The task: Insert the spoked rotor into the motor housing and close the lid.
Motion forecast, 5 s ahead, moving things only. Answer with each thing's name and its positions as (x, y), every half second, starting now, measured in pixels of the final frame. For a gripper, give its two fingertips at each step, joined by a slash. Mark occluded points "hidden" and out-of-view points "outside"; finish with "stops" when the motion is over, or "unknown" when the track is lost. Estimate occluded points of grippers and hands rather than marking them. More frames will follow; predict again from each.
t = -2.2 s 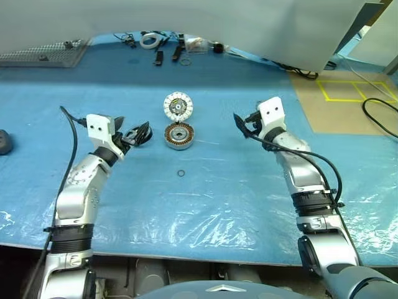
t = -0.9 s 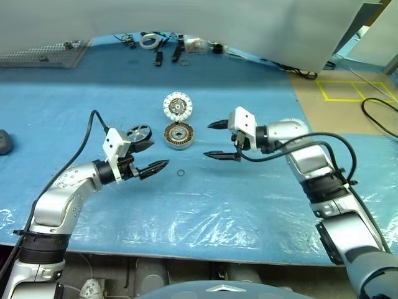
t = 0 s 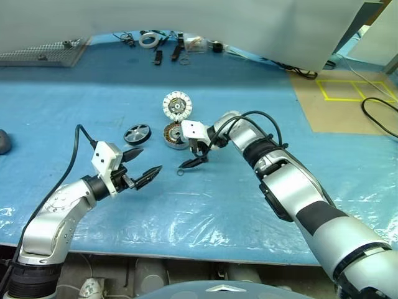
motor housing with copper coils: (178, 135) (178, 135) (178, 135) (177, 135) (174, 138) (171, 150) (168, 167) (162, 173) (156, 177) (151, 179) (151, 178)
round white lid with circuit board: (177, 106) (177, 106) (177, 106) (170, 107) (162, 111) (158, 122) (152, 138) (147, 143) (141, 144) stops
left gripper: (144, 149)/(162, 166) (148, 148)/(167, 165) (152, 149)/(171, 166) (154, 150)/(172, 167) (154, 149)/(172, 165) (151, 150)/(170, 166) (149, 153)/(167, 169) (148, 156)/(167, 174) (149, 160)/(167, 178) (149, 163)/(167, 182) (148, 164)/(163, 183)
right gripper: (176, 138)/(178, 167) (172, 133)/(174, 161) (172, 131)/(174, 157) (172, 132)/(173, 151) (172, 135)/(172, 147) (170, 147)/(170, 160) (168, 165)/(168, 178) (162, 172)/(161, 186) (154, 176)/(152, 191) (148, 180)/(145, 196) (148, 180)/(144, 195)

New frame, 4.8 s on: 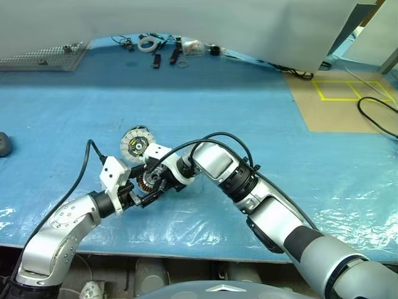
motor housing with copper coils: (151, 179) (150, 177) (144, 177) (140, 177) (142, 173) (145, 169) stops
round white lid with circuit board: (137, 145) (141, 144) (125, 143) (120, 146) (126, 141) (129, 139) (133, 137) (132, 137) stops
left gripper: (150, 164)/(166, 183) (145, 164)/(159, 183) (139, 166)/(155, 187) (130, 167)/(148, 190) (118, 166)/(135, 189) (121, 160)/(139, 184) (122, 162)/(139, 184) (114, 155)/(132, 177) (119, 164)/(138, 187) (125, 167)/(143, 189) (126, 168)/(144, 189)
right gripper: (148, 181)/(145, 196) (147, 179)/(144, 193) (141, 179)/(137, 194) (136, 182)/(132, 197) (136, 182)/(131, 196) (141, 176)/(138, 189) (168, 150)/(166, 169) (172, 149)/(178, 171) (183, 170)/(187, 192) (179, 160)/(176, 180) (175, 166)/(170, 184)

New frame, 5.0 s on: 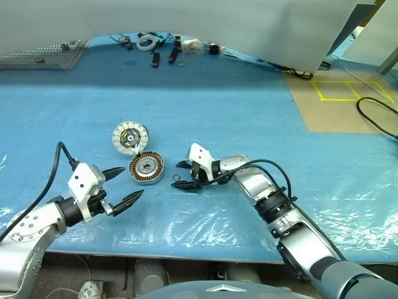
small black ring: (177, 178) (177, 176) (177, 174) (167, 169) (154, 164) (144, 162) (145, 163) stops
left gripper: (126, 168)/(144, 189) (126, 166)/(144, 188) (126, 164)/(144, 186) (123, 163)/(141, 185) (118, 160)/(137, 182) (116, 158)/(135, 180) (117, 160)/(135, 181) stops
right gripper: (175, 166)/(170, 184) (175, 169)/(173, 179) (175, 171)/(173, 177) (166, 165)/(164, 172) (153, 159)/(151, 167) (143, 157)/(142, 165) (144, 159)/(143, 166) (146, 160)/(144, 167) (145, 160)/(143, 168) (144, 161)/(142, 168) (143, 153)/(141, 164)

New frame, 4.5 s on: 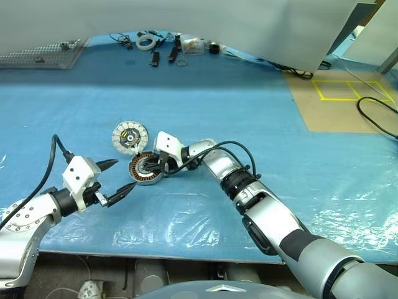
motor housing with copper coils: (147, 168) (147, 168) (147, 168) (147, 168) (147, 168) (147, 168) (147, 168) (147, 168) (147, 168) (147, 168) (156, 160)
round white lid with circuit board: (130, 138) (130, 138) (130, 138) (130, 138) (130, 138) (130, 138) (130, 138) (130, 138) (130, 138) (130, 138) (158, 127)
small black ring: (146, 165) (146, 165) (146, 166) (146, 166) (146, 166) (146, 166) (146, 166) (146, 166) (146, 166) (146, 166) (156, 158)
left gripper: (119, 160)/(137, 182) (120, 160)/(138, 181) (120, 159)/(138, 181) (122, 160)/(140, 181) (123, 161)/(141, 182) (124, 161)/(142, 182) (124, 161)/(142, 182) (125, 160)/(142, 182) (126, 164)/(143, 186) (130, 166)/(149, 188) (134, 166)/(152, 187)
right gripper: (144, 161)/(142, 168) (143, 153)/(141, 164) (141, 145)/(140, 160) (141, 150)/(138, 160) (142, 159)/(140, 165) (146, 161)/(146, 168) (152, 159)/(159, 171) (159, 156)/(172, 174) (158, 159)/(173, 176) (157, 163)/(170, 176) (166, 135)/(169, 167)

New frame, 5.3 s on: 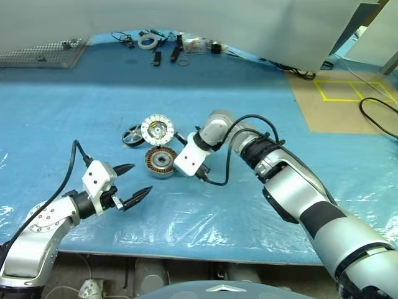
motor housing with copper coils: (162, 162) (163, 174) (164, 179) (166, 183) (167, 184) (171, 183) (174, 183) stops
round white lid with circuit board: (157, 130) (164, 141) (168, 144) (166, 146) (166, 147) (170, 147) (173, 147) stops
small black ring: (162, 159) (163, 171) (165, 177) (166, 181) (167, 182) (171, 182) (174, 181) stops
spoked rotor: (134, 136) (134, 136) (135, 135) (135, 135) (136, 135) (141, 134) (144, 134) stops
left gripper: (135, 164)/(153, 186) (139, 159)/(154, 182) (140, 158)/(155, 181) (140, 155)/(155, 178) (121, 138)/(139, 159) (110, 105)/(128, 124) (126, 106)/(137, 125) (137, 119)/(143, 138) (139, 122)/(145, 142) (139, 121)/(149, 139) (139, 121)/(150, 138)
right gripper: (172, 133)/(174, 166) (174, 144)/(171, 182) (171, 168)/(172, 188) (164, 170)/(171, 182) (177, 145)/(179, 155) (192, 129)/(188, 139) (200, 139)/(195, 148) (205, 152)/(199, 160) (207, 158)/(201, 167) (209, 162)/(203, 171) (209, 165)/(204, 174)

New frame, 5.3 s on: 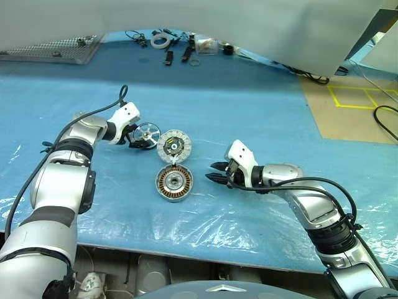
left gripper: (139, 127)/(150, 144) (142, 128)/(154, 146) (142, 119)/(153, 139) (143, 109)/(152, 130) (147, 114)/(154, 134) (149, 122)/(154, 140) (149, 124)/(153, 138) (149, 127)/(153, 138) (150, 130)/(153, 140) stops
right gripper: (210, 166)/(205, 175) (210, 166)/(204, 176) (208, 167)/(203, 176) (206, 167)/(202, 177) (207, 168)/(202, 178) (207, 170)/(202, 179) (207, 171)/(201, 181) stops

